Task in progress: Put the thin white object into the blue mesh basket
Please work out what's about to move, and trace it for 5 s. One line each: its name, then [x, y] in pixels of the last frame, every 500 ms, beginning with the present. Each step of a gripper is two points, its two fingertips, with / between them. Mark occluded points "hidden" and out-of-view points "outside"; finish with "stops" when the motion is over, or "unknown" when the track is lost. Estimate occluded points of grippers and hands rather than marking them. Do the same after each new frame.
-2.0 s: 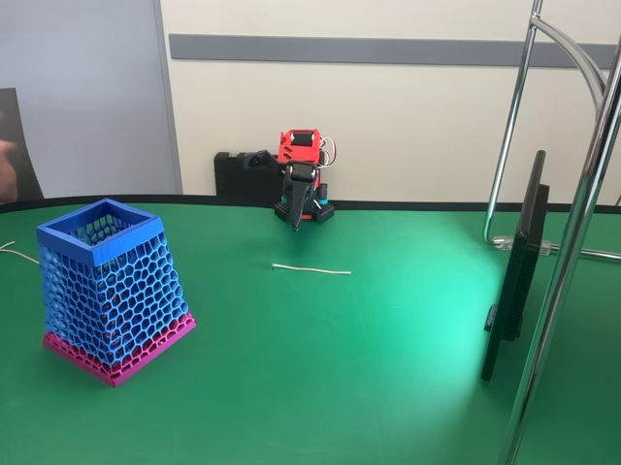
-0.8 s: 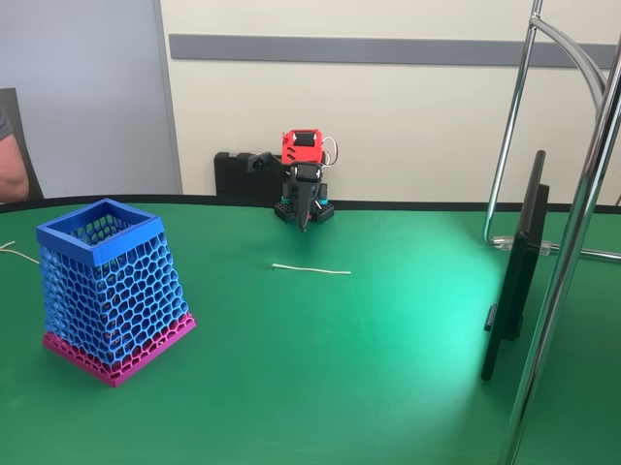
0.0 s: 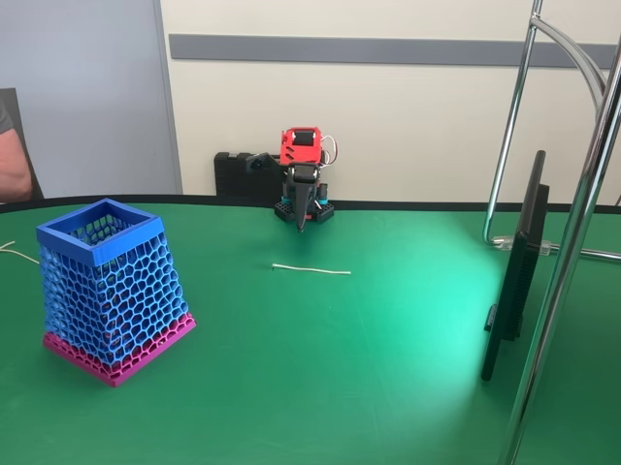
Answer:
thin white string: [310, 269] [310, 269] [310, 269] [310, 269] [310, 269] [310, 269] [310, 269] [307, 267] [305, 265] [252, 227] [184, 172]
gripper: [300, 234]/[300, 234] [296, 237]/[296, 237] [294, 246]/[293, 246] [288, 250]/[287, 253] [287, 257]/[286, 261] [281, 264]/[280, 269] [281, 267]/[280, 271] [277, 266]/[276, 269] [271, 265]/[271, 266] [223, 241]/[223, 241] [159, 160]/[159, 159]

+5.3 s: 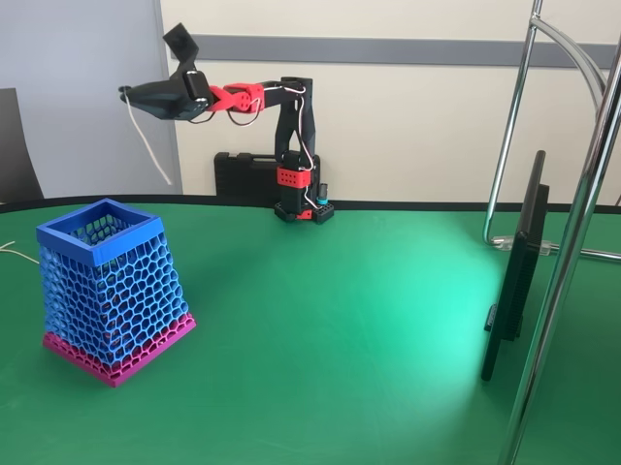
thin white string: [144, 139] [120, 169] [104, 194] [103, 208] [111, 228] hidden hidden hidden hidden hidden hidden
gripper: [117, 95]/[118, 93] [107, 116]/[108, 116] [85, 154]/[86, 154] [70, 174]/[72, 174] [81, 191]/[84, 191] [97, 189]/[102, 189] [171, 147]/[171, 147] [251, 134]/[251, 134] [278, 175]/[278, 175] [287, 220]/[287, 220] [295, 232]/[295, 232]

